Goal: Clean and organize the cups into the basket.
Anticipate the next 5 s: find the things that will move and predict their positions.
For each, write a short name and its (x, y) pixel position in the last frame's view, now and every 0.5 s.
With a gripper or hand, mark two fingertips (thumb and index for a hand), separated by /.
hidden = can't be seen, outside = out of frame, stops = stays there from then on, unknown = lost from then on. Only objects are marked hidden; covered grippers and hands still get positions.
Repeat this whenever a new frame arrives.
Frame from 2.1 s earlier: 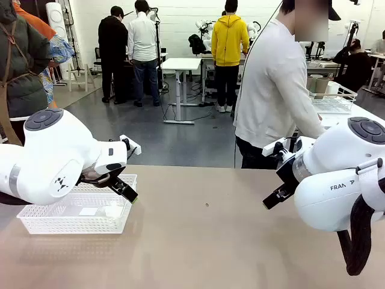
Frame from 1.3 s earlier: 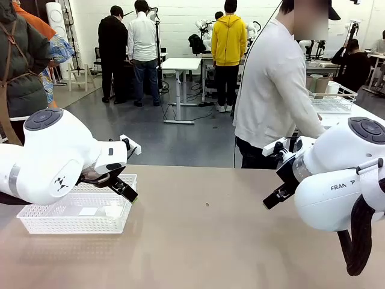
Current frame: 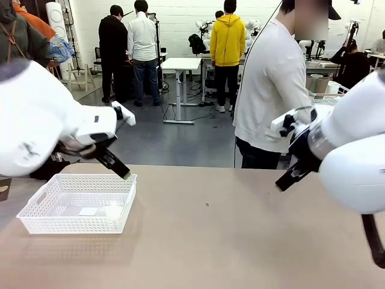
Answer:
brown cup: (310, 87) hidden hidden (322, 86) hidden hidden hidden hidden (323, 78) (324, 80) (324, 82)
blue towel: hidden hidden (333, 124) (337, 94) (337, 90) (338, 86) (341, 83) (339, 78) (335, 95) (334, 101) (331, 102)
hand on the left: outside outside outside (322, 85)/(328, 88) outside outside outside outside (325, 71)/(332, 74) (324, 73)/(331, 77) (324, 75)/(332, 78)
hand on the right: outside outside outside (347, 80)/(352, 77) (343, 84)/(348, 82) (341, 87)/(347, 85) (344, 80)/(351, 78) (340, 76)/(346, 73) (334, 84)/(337, 81) (331, 83)/(332, 80) (329, 82)/(330, 80)
robot's left gripper: (127, 177)/(108, 161) (98, 161)/(79, 140) (104, 162)/(84, 142) (85, 129)/(79, 134) (35, 116)/(47, 145) outside outside outside stops
robot's right gripper: (300, 171)/(278, 188) (347, 142)/(318, 168) (338, 151)/(311, 173) (356, 162)/(345, 158) outside outside outside outside stops

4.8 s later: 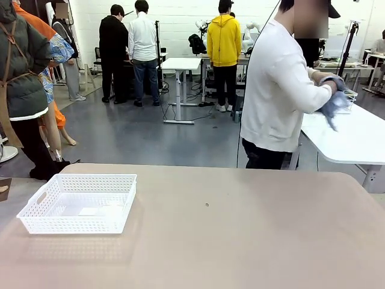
brown cup: (325, 81) (324, 82) (324, 83) (329, 83) (334, 83) (334, 81) (335, 82) (337, 82) (340, 85) (342, 87) (341, 84)
blue towel: (333, 101) (328, 102) (330, 102) (331, 101) (332, 99) (330, 96) (331, 98) (331, 98) (329, 99) (328, 99) (341, 112)
hand on the left: (325, 75)/(333, 78) (322, 75)/(331, 78) (321, 76)/(329, 79) (326, 75)/(335, 78) (331, 73)/(341, 76) (334, 70)/(345, 73) (335, 72)/(348, 75) (336, 73)/(351, 77) (337, 75)/(353, 81) (338, 77)/(356, 86) (336, 78)/(351, 86)
hand on the right: (330, 82)/(331, 80) (327, 82)/(329, 81) (327, 83)/(330, 81) (331, 84)/(335, 84) (335, 86)/(340, 86) (334, 86)/(341, 87) (335, 88)/(341, 89) (335, 89)/(342, 89) (336, 90)/(343, 90) (336, 92)/(344, 92) (352, 103)/(358, 106)

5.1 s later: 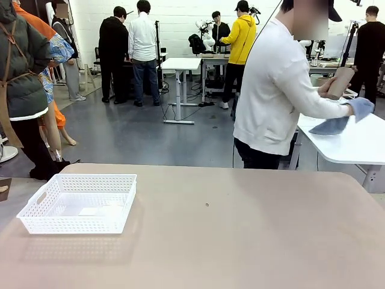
brown cup: (340, 83) (330, 101) (304, 166) (298, 197) (297, 203) stops
blue towel: (346, 116) (352, 136) (352, 136) (352, 136) (352, 136) (352, 137) (350, 119) (351, 99) (349, 91) (346, 83) (336, 102)
pale green cup: (315, 84) (315, 84) (315, 84) hidden (315, 84) hidden hidden hidden hidden (322, 64) (328, 85)
hand on the left: (335, 78)/(349, 85) (326, 95)/(343, 102) (337, 116)/(348, 114) (335, 121)/(346, 121) (324, 122)/(332, 123) outside (328, 86)/(336, 81) (324, 84)/(327, 78) (320, 75)/(323, 74) (315, 65)/(319, 69) (328, 81)/(338, 84)
hand on the right: (357, 107)/(363, 111) (334, 108)/(336, 113) (295, 169)/(300, 184) (285, 196)/(284, 216) (311, 166)/(313, 179) (357, 146)/(363, 148) (355, 122)/(362, 125) (347, 98)/(354, 100) (345, 91)/(352, 92) (343, 84)/(350, 84) (339, 93)/(343, 91)
robot's left gripper: outside outside outside outside outside outside (12, 142)/outside (35, 156)/outside (34, 157)/outside (24, 164)/outside (30, 170)/outside
robot's right gripper: outside outside outside outside outside outside outside outside outside (353, 223)/(374, 245) (327, 223)/(343, 245)

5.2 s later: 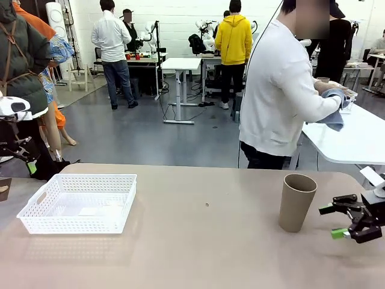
brown cup: (297, 203) (297, 203) (297, 203) (297, 203) (297, 203) (292, 201) (289, 199) (289, 199) (287, 201) stops
blue towel: (332, 109) (331, 104) (329, 101) (331, 100) (336, 99) (348, 93) (348, 90) (342, 97) (339, 99) (337, 101) (331, 98)
pale green cup: (331, 94) hidden hidden hidden hidden hidden hidden hidden hidden (345, 91) (341, 87)
hand on the left: (333, 88)/(345, 90) (327, 84)/(336, 86) (324, 81)/(331, 85) (323, 82)/(330, 85) (324, 81)/(331, 84) (329, 81)/(339, 80) (331, 82)/(342, 81) (333, 83)/(344, 82) (336, 81)/(348, 78) (342, 80)/(352, 91) (340, 81)/(356, 94)
hand on the right: (337, 96)/(340, 95) (333, 93)/(336, 92) (331, 91)/(335, 89) (333, 90)/(338, 89) (337, 90)/(342, 89) (345, 85)/(353, 84) (346, 84)/(356, 82) (341, 90)/(351, 89) (339, 91)/(348, 90) (339, 93)/(347, 96) (333, 94)/(341, 97)
robot's left gripper: (31, 172)/outside (31, 174)/outside (31, 174)/outside (31, 174)/outside (29, 174)/outside (25, 181)/outside (29, 187)/outside (29, 189)/outside (29, 188)/outside (36, 184)/(5, 179) (42, 185)/(12, 181)
robot's right gripper: (321, 215)/(333, 236) (312, 204)/(318, 222) (305, 199)/(312, 215) (306, 199)/(312, 215) (305, 199)/(311, 215) (298, 196)/(303, 213) (292, 199)/(297, 215) (286, 200)/(292, 216) (276, 205)/(283, 222) (273, 206)/(281, 223) (273, 206)/(281, 223)

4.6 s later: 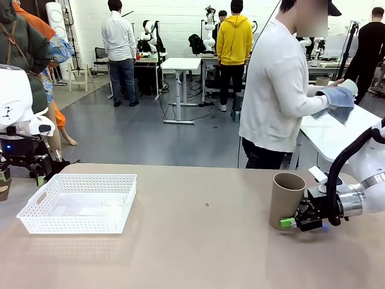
white plastic basket: (82, 205) (82, 205) (82, 205) (82, 205) (82, 205) (82, 205) (81, 205) (77, 206) (74, 207) (71, 208) (71, 209)
blue towel: (337, 102) (329, 98) (335, 94) (340, 91) (339, 92) (334, 92) (328, 90) (326, 93) (325, 97) stops
hand on the left: (343, 80)/(353, 94) (339, 81)/(356, 95) outside outside outside outside outside outside (323, 78)/(329, 82) stops
hand on the right: (339, 94)/(347, 97) (332, 95)/(340, 98) (339, 92)/(343, 96) (346, 89)/(346, 94) (341, 89)/(346, 90) (334, 87)/(342, 85) (330, 83)/(333, 82) (331, 85)/(334, 83) stops
robot's left gripper: (38, 184)/(7, 180) (43, 185)/(14, 181) (47, 184)/(19, 180) (52, 193)/(25, 189) (55, 191)/(30, 188) (56, 188)/(31, 185) (56, 189)/(33, 184) (48, 191)/(43, 190) (48, 191)/(42, 190) (46, 191)/(44, 191) (45, 192)/(43, 191)
robot's right gripper: (273, 206)/(281, 223) (273, 206)/(281, 223) (275, 206)/(283, 223) (275, 207)/(283, 223) (275, 207)/(283, 224) (275, 207)/(284, 224) (275, 208)/(284, 225) (273, 210)/(281, 224) (275, 217)/(276, 219) (275, 214)/(279, 221) (274, 210)/(282, 224)

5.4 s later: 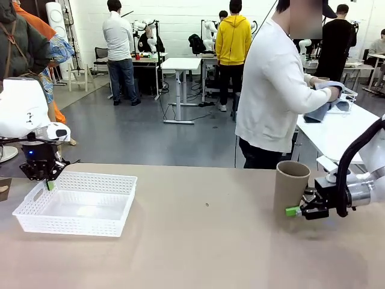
white plastic basket: (80, 204) (102, 206) (130, 205) (170, 203) (189, 207) (193, 206) stops
brown cup: (290, 190) (305, 152) (315, 124) (310, 134) (310, 134) (310, 134) (257, 128) (220, 150) (212, 180) (211, 196) (212, 202)
blue towel: (325, 101) (327, 89) (329, 80) (331, 84) (338, 85) (343, 88) (339, 97) (340, 103) (339, 105) hidden hidden
hand on the left: (321, 80)/(329, 82) outside outside outside outside (340, 68)/(350, 75) outside (333, 83)/(340, 86) outside outside outside
hand on the right: (334, 89)/(338, 88) (331, 82)/(335, 80) (330, 77)/(333, 75) (338, 80)/(342, 82) (344, 86)/(350, 90) (343, 89)/(350, 91) outside (343, 96)/(347, 99) outside outside outside
robot's left gripper: (49, 189)/(47, 189) (65, 190)/(63, 190) (97, 186)/(96, 186) (136, 187)/(135, 187) (154, 191)/(153, 191) stops
robot's right gripper: (278, 198)/(286, 212) (289, 160)/(295, 173) (298, 139)/(303, 151) (295, 146)/(300, 158) (295, 145)/(301, 157) (295, 145)/(301, 157) (257, 140)/(263, 155) (225, 166)/(228, 178) (221, 185)/(225, 197) (225, 205)/(228, 217) (223, 207)/(226, 220)

